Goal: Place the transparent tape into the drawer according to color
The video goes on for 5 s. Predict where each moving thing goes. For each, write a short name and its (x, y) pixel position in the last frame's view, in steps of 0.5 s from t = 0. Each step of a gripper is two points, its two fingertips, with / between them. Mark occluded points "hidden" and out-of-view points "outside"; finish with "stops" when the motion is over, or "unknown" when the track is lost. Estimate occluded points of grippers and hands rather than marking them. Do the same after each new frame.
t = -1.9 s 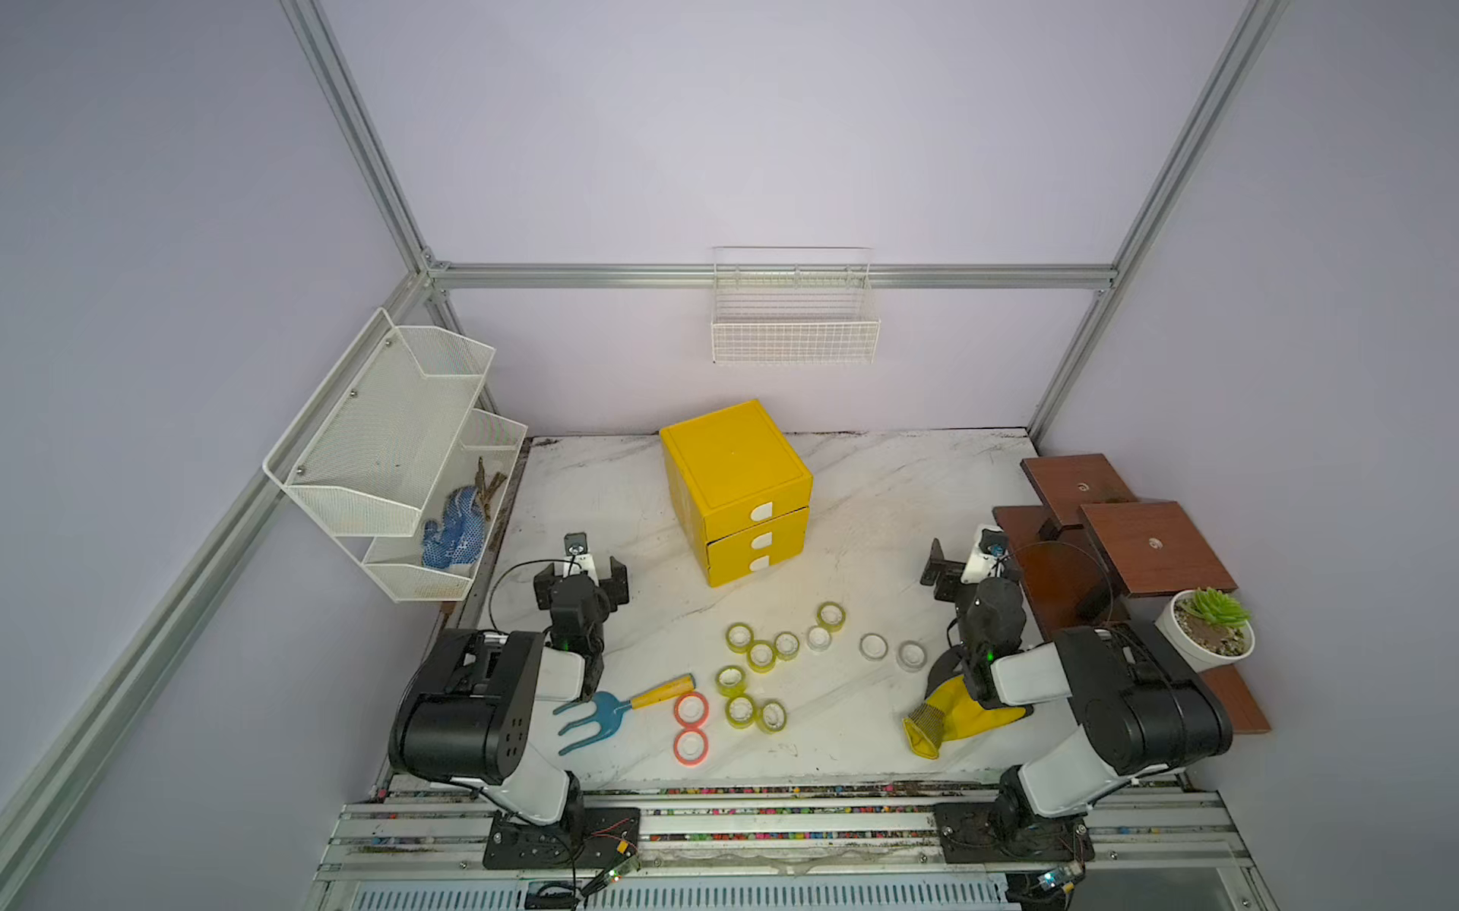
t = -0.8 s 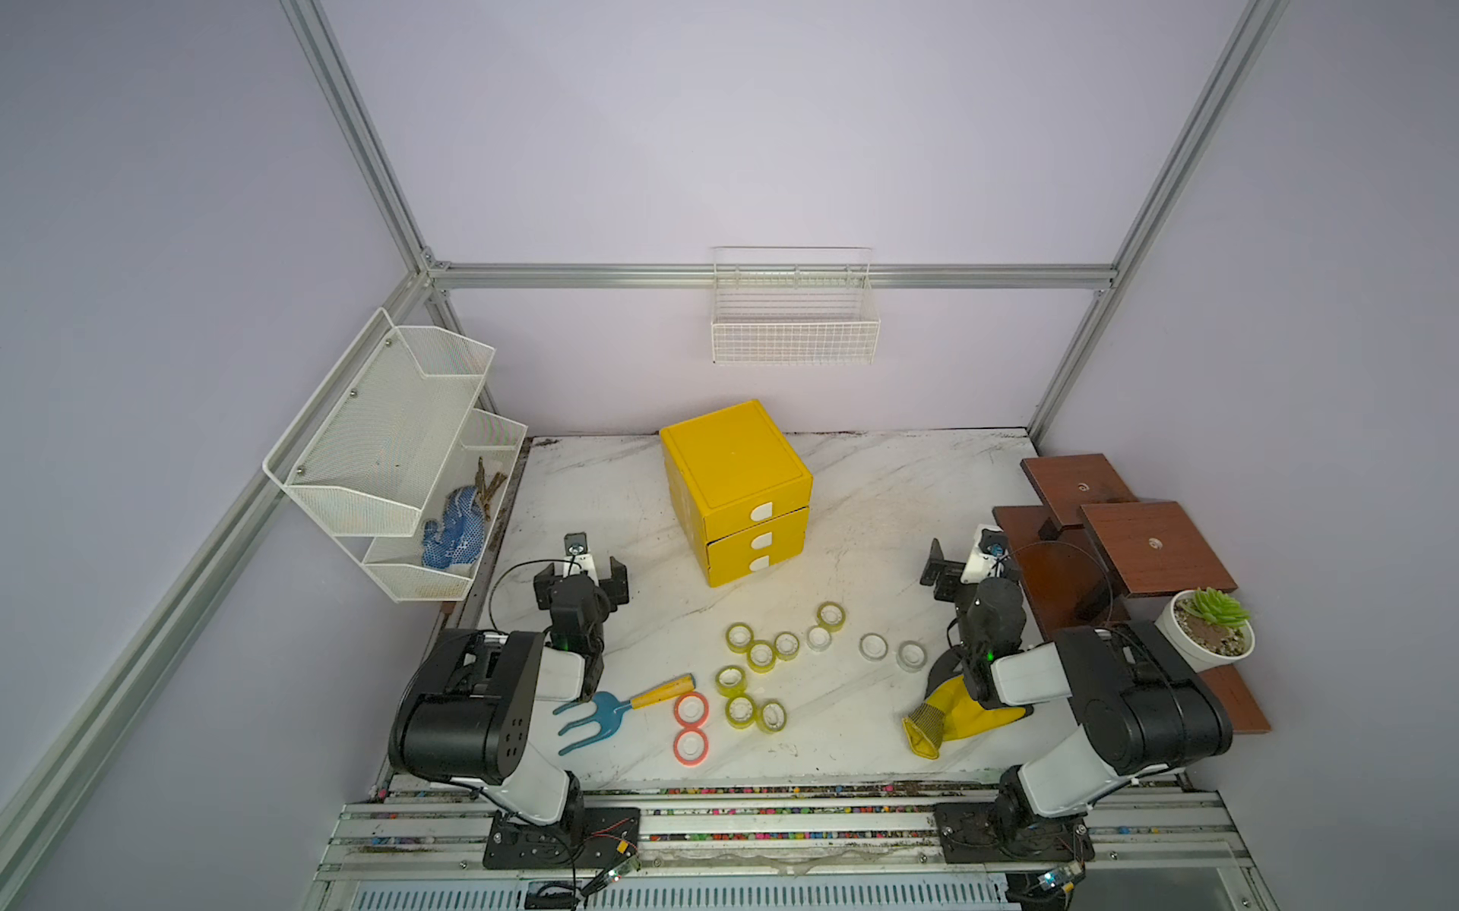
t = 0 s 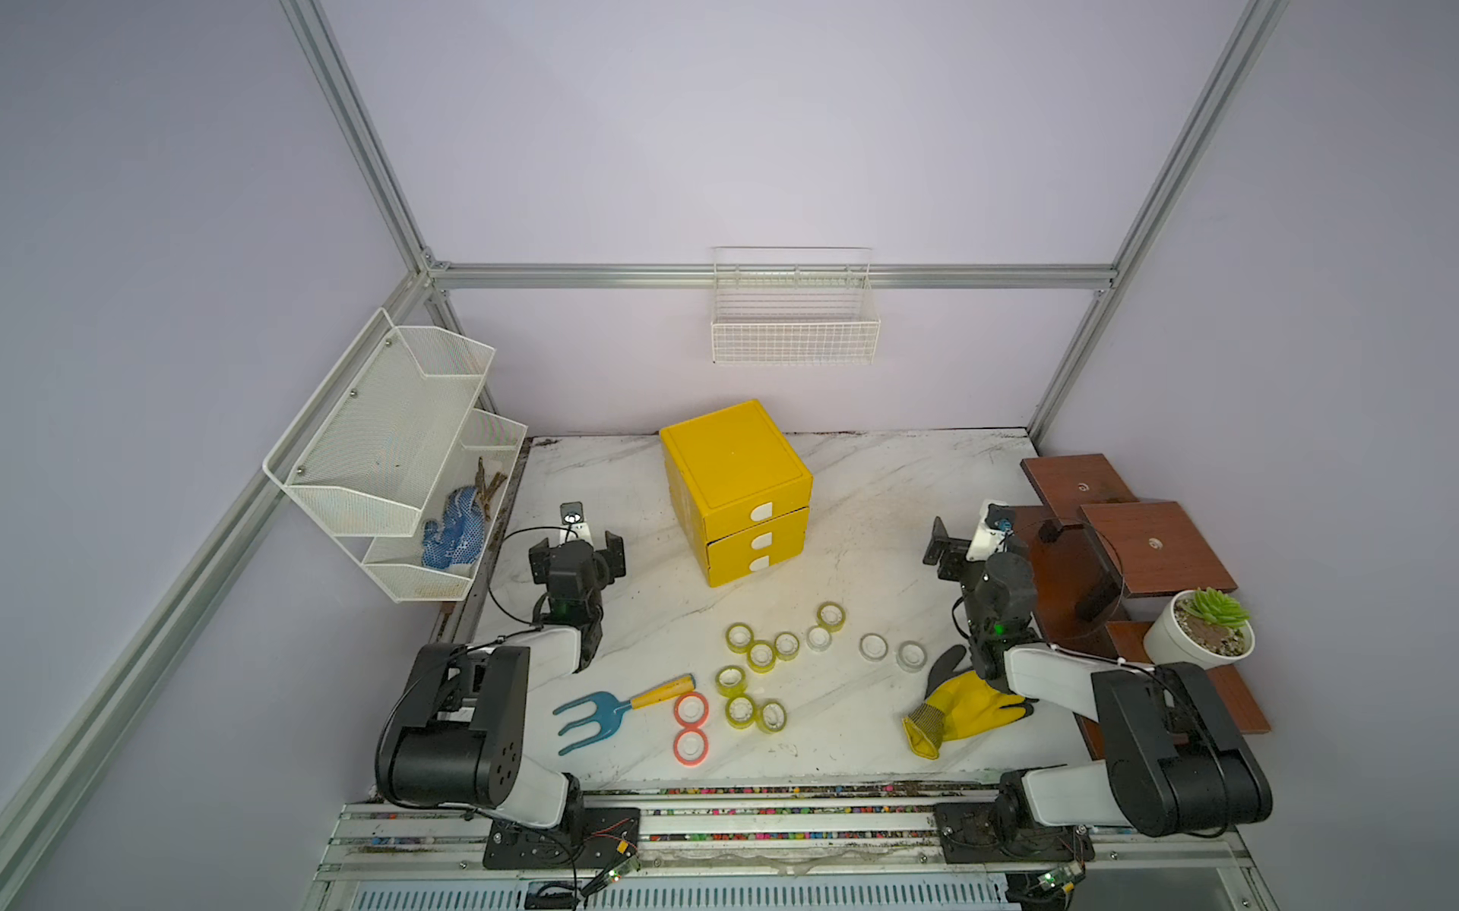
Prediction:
robot's left gripper: (548, 539)/(606, 533) (533, 501)/(592, 481) (559, 497)/(605, 467) (620, 490)/(665, 468) (637, 502)/(683, 482) (646, 491)/(694, 474) (673, 483)/(718, 470) (682, 493)/(726, 481) stops
robot's right gripper: (937, 519)/(995, 527) (962, 516)/(1010, 545) (921, 497)/(958, 521) (819, 501)/(843, 506) (806, 494)/(826, 500) (817, 472)/(839, 482) (800, 484)/(817, 499) (774, 498)/(782, 517) (767, 509)/(772, 530) (773, 493)/(777, 514) (773, 486)/(776, 507)

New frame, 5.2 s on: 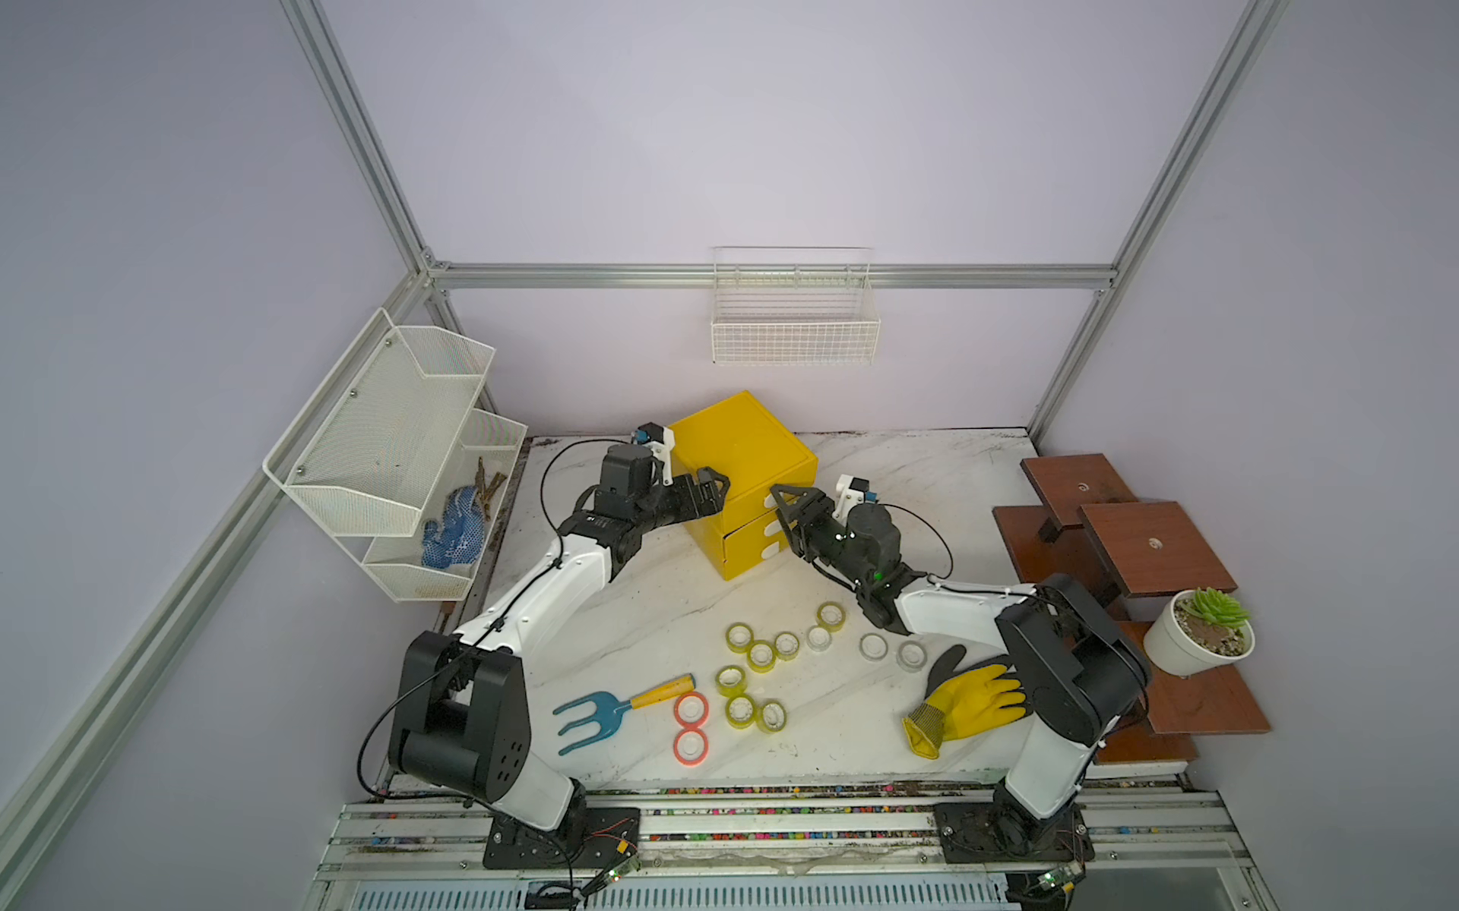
yellow drawer with white handle: (750, 471) (750, 471) (752, 471) (763, 485) (779, 502) (785, 509) stops
robot's right gripper: (773, 488)/(778, 510) (773, 486)/(777, 505) (773, 484)/(775, 498) (789, 504)/(790, 517) (807, 523)/(807, 536) (820, 530)/(820, 544) (832, 528)/(835, 552) (862, 569)/(886, 586) (882, 637)/(915, 644) (896, 651)/(932, 656) (897, 654)/(926, 659)

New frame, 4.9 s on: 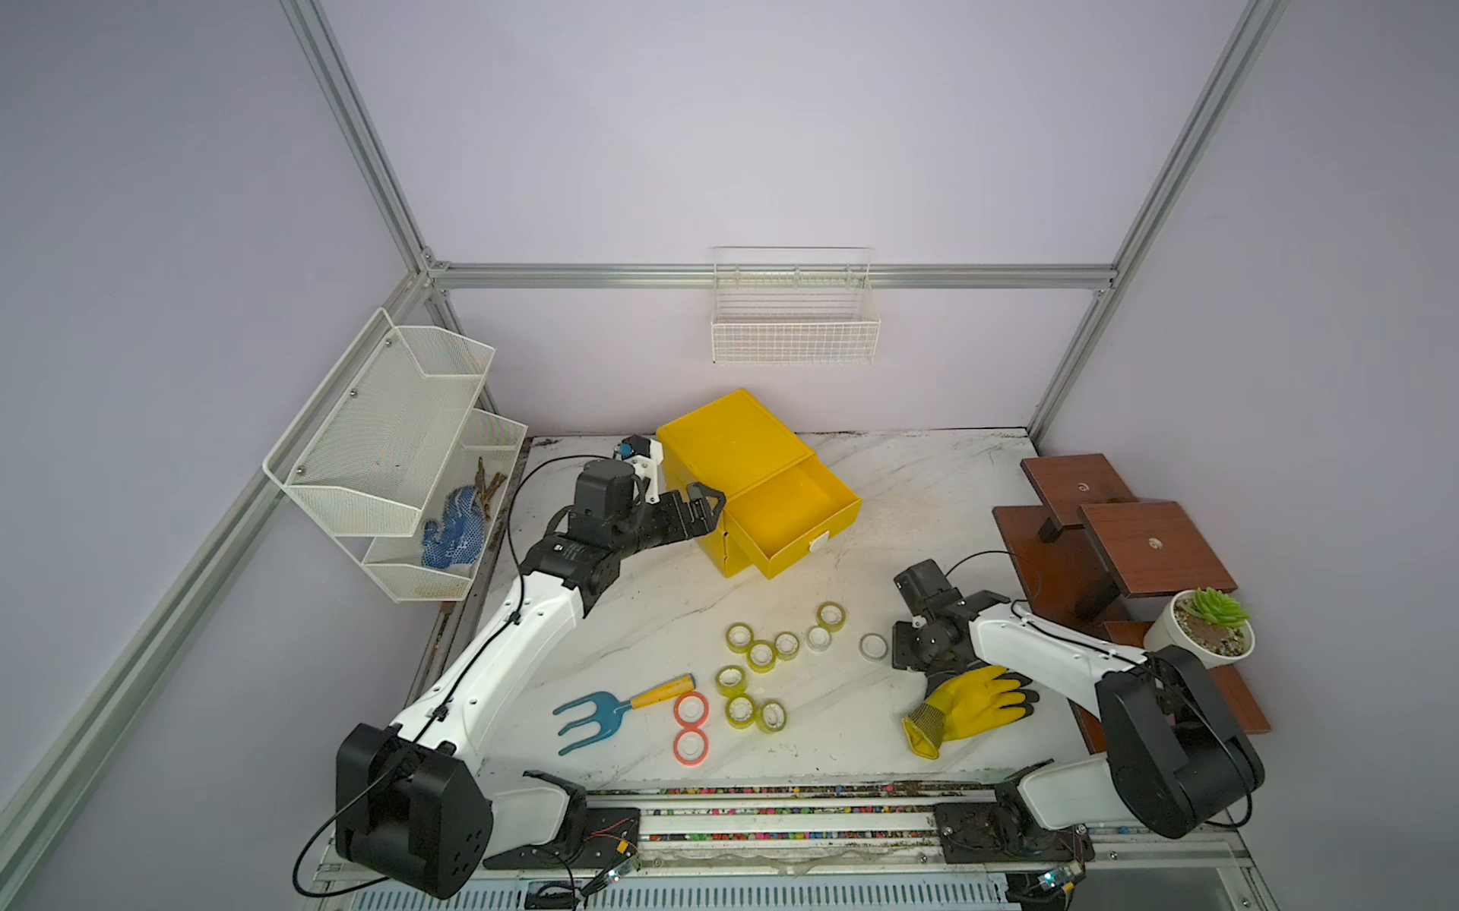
robot's left gripper: (677, 511)/(723, 498) (678, 519)/(724, 506) (679, 521)/(724, 508) (672, 538)/(720, 526) (672, 542)/(721, 533) (700, 570)/(752, 575) (808, 598)/(858, 632) (849, 624)/(891, 661) (854, 627)/(890, 663) (859, 631)/(887, 663) (871, 645)/(888, 667)
robot's right gripper: (897, 656)/(927, 660) (892, 613)/(920, 618) (829, 477)/(855, 478) (773, 503)/(799, 499) (768, 490)/(802, 486) (829, 491)/(864, 493) (913, 533)/(945, 548) (955, 537)/(984, 560) (968, 537)/(996, 560) stops

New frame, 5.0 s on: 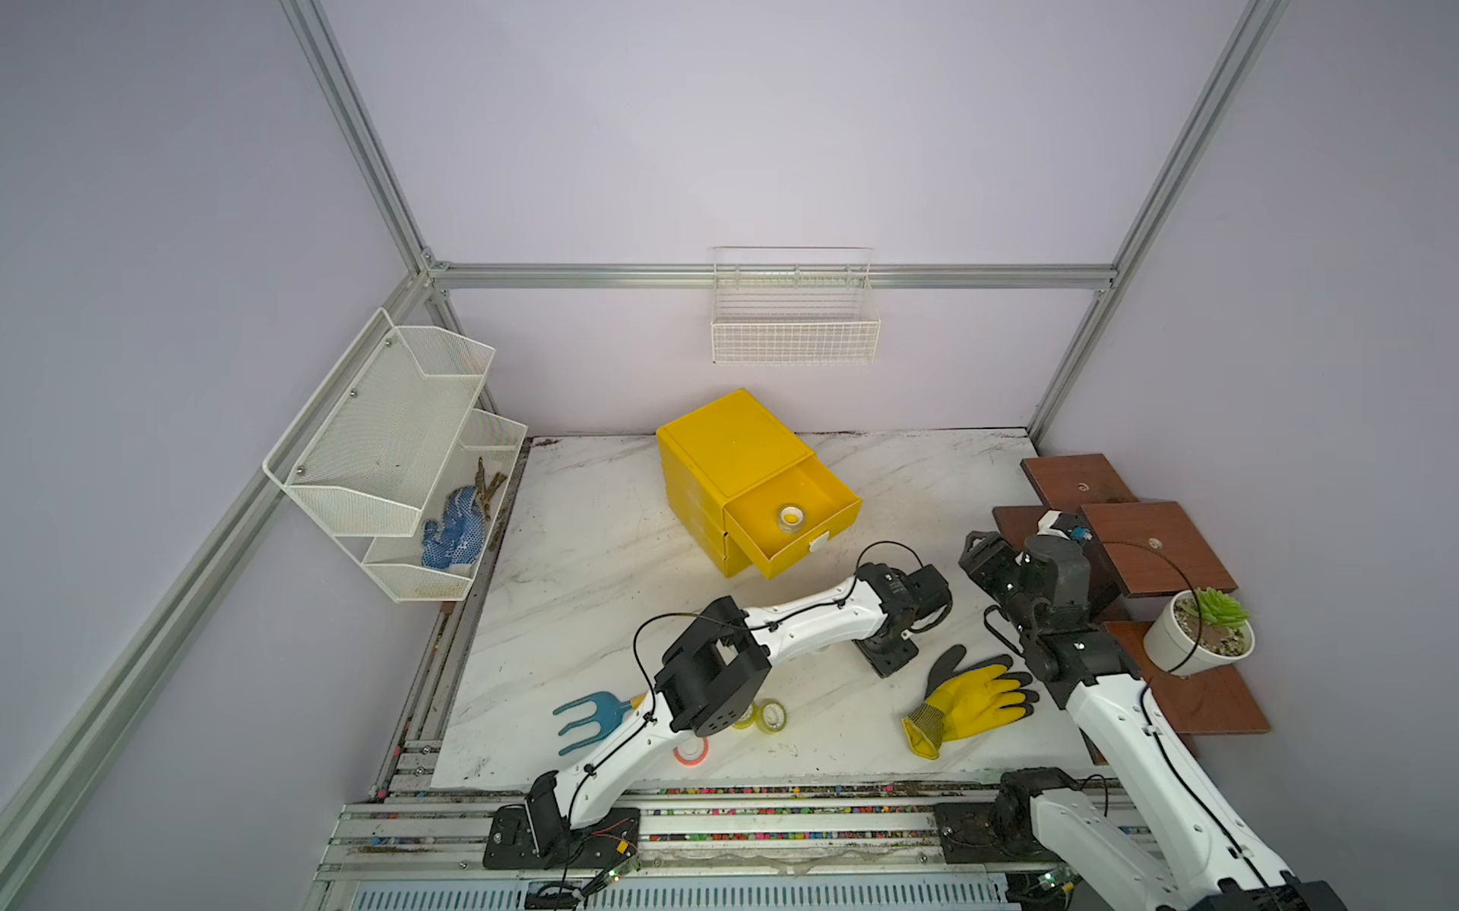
robot's left gripper: (871, 645)/(888, 667) (867, 637)/(883, 659) (868, 615)/(885, 636) (869, 578)/(888, 599) (821, 493)/(845, 509) (786, 506)/(820, 525) (763, 504)/(822, 534) (703, 521)/(766, 541) stops
robot's right gripper: (972, 535)/(998, 558) (971, 535)/(998, 559) (970, 536)/(996, 560) (969, 536)/(995, 560) (966, 535)/(991, 559) (957, 535)/(984, 560) (947, 542)/(974, 567) (953, 561)/(987, 583) (967, 578)/(1003, 599) stops

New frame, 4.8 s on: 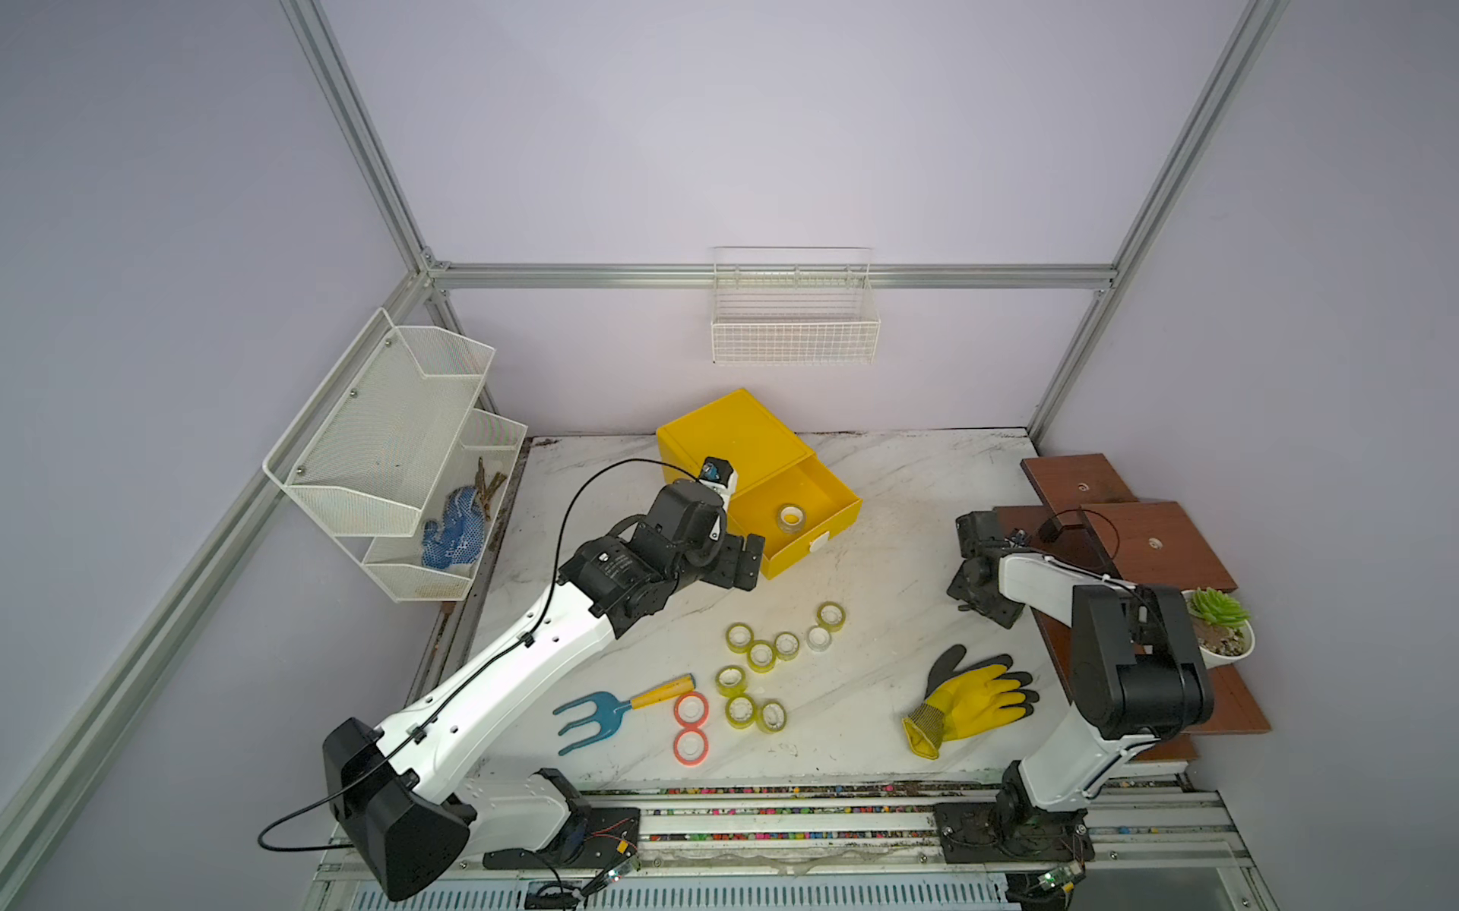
thin transparent tape roll: hidden hidden (928, 588) (928, 588) (919, 583) (907, 578) (896, 573) stops
robot's right gripper: (970, 591)/(1005, 611) (927, 568)/(959, 587) (902, 560)/(938, 574) (905, 580)/(945, 590) (908, 582)/(940, 591) (910, 588)/(935, 595) (908, 581)/(932, 589) (890, 561)/(921, 571) (859, 559)/(896, 565) (866, 566)/(900, 569) (874, 570)/(903, 571)

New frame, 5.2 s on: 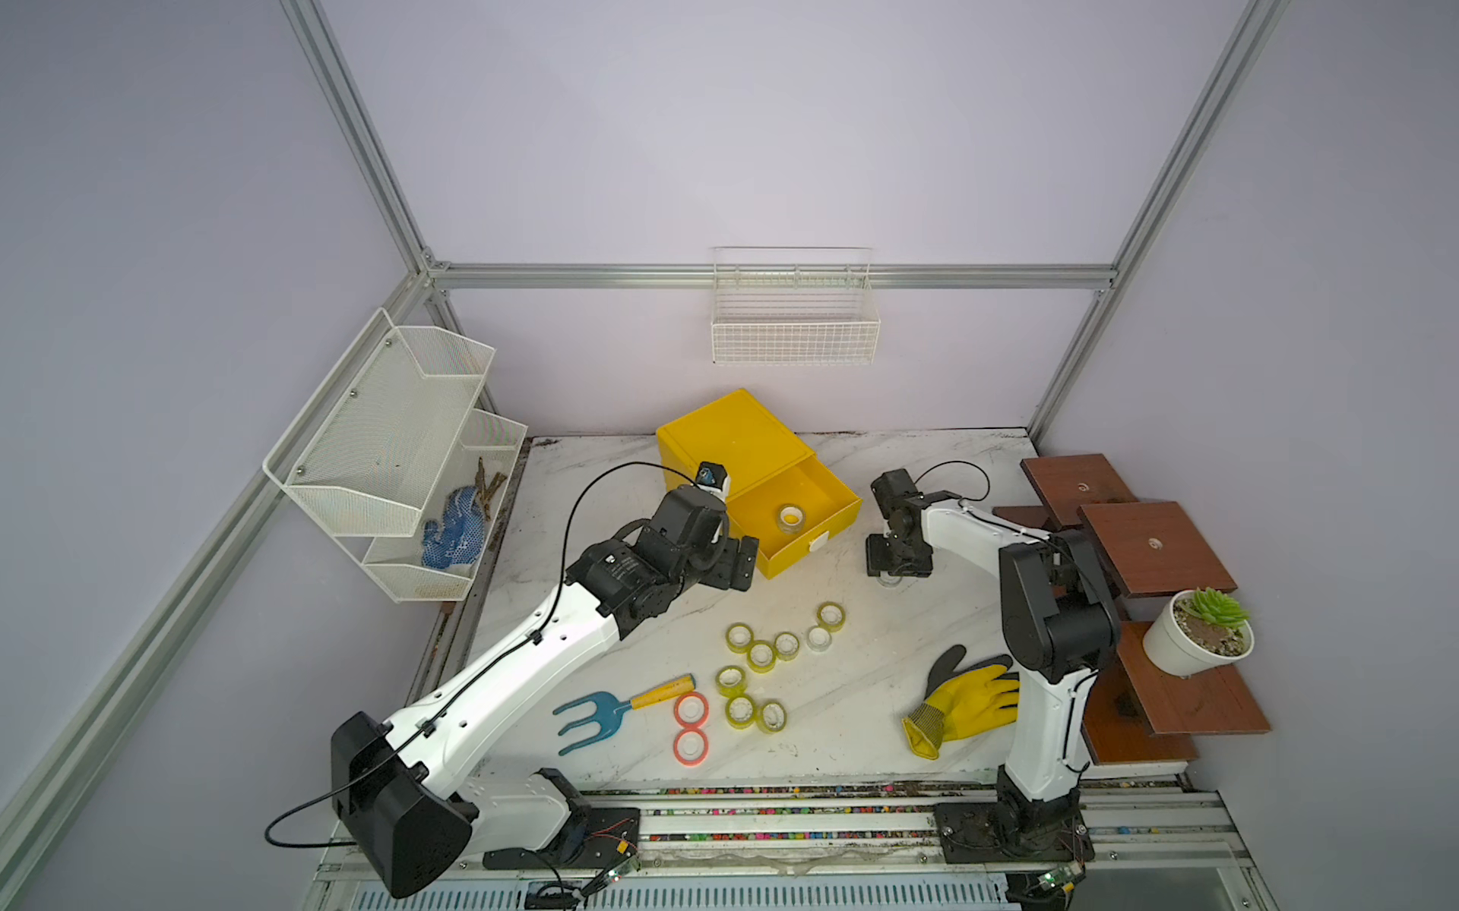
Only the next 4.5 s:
thin transparent tape roll: (889, 574) (889, 574) (887, 590) hidden hidden hidden hidden hidden hidden (809, 510)
robot's right gripper: (872, 572)/(904, 572) (873, 571)/(897, 572) (872, 575)/(902, 580) (866, 592)/(903, 595) (871, 591)/(904, 593) (872, 589)/(897, 590) (877, 556)/(902, 559) (832, 474)/(857, 473) (784, 496)/(820, 490) (828, 513)/(865, 508)

